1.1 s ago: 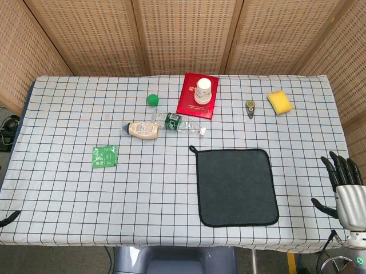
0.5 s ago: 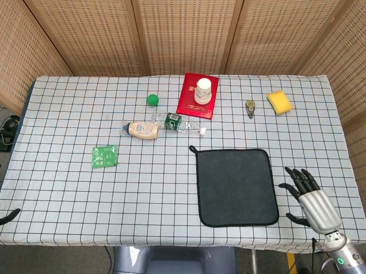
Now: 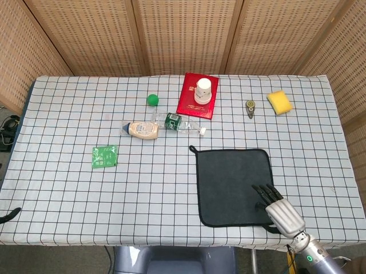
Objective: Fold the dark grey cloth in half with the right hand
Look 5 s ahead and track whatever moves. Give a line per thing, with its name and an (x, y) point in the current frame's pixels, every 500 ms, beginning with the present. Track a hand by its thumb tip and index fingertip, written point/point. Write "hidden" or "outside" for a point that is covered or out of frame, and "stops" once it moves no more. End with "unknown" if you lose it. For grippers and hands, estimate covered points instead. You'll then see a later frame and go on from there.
dark grey cloth with yellow underside: (237, 187) (237, 187) (237, 187) (237, 187) (237, 187) (236, 186) (235, 182) (233, 175) (233, 171) (234, 168) (235, 167)
left robot hand: (21, 208)/(0, 164) (21, 208)/(2, 164) (21, 208)/(3, 164) (22, 208)/(4, 164) (22, 208)/(4, 165) (22, 209)/(4, 165) (22, 208)/(4, 163) (22, 205)/(5, 161) stops
right robot hand: (263, 225)/(256, 205) (255, 227)/(246, 212) (249, 228)/(241, 215) (249, 225)/(241, 215) (247, 221)/(241, 213) (245, 216)/(240, 208) (240, 201)/(236, 192) (237, 178)/(234, 168) (233, 162)/(231, 151) (238, 153)/(236, 142) (242, 152)/(240, 142)

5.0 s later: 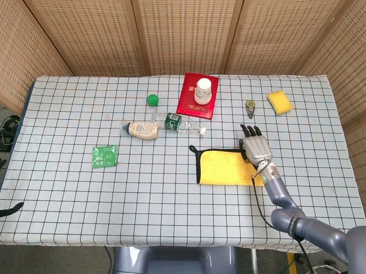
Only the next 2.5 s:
right robot hand: (242, 152)/(240, 142) (241, 152)/(238, 141) (246, 157)/(242, 139) (255, 165)/(250, 138) (277, 180)/(273, 152) (297, 203)/(300, 165)

